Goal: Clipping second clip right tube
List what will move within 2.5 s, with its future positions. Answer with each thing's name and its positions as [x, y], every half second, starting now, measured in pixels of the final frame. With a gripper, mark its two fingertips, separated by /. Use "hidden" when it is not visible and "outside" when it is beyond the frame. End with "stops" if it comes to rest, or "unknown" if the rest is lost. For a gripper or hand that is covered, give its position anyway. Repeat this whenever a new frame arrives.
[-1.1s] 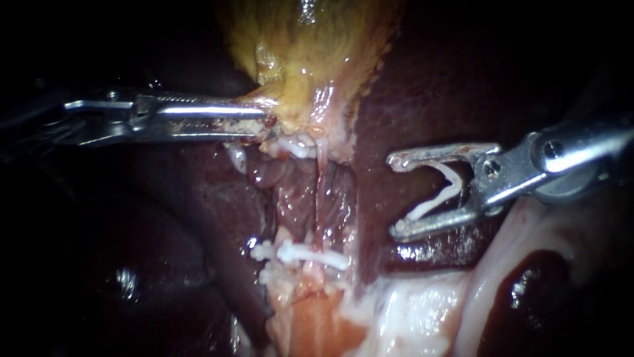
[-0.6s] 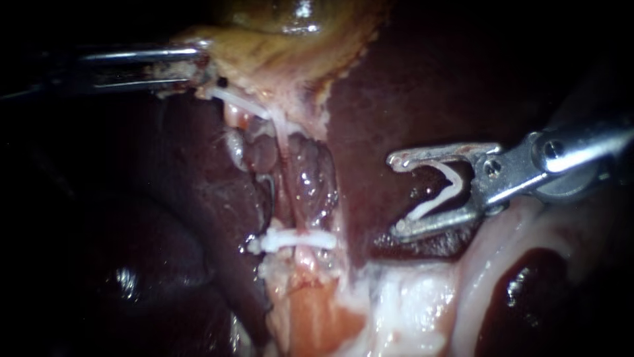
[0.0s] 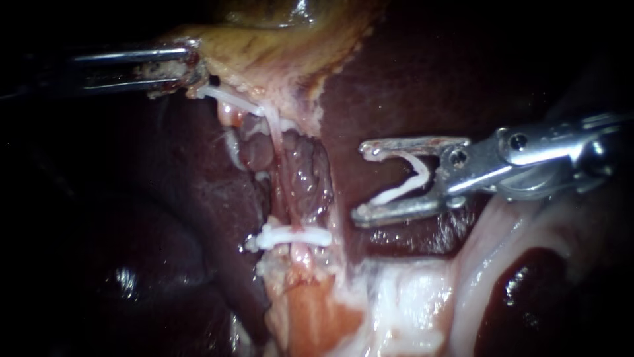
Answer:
white plastic clip: [399, 178] [347, 191] [296, 209] [282, 232] [283, 241] [278, 248]
right gripper: [363, 150]/[355, 216] [314, 167]/[301, 227] [263, 189]/[247, 246] [245, 212]/[235, 269] [242, 229]/[238, 276] [231, 253]/[233, 266]

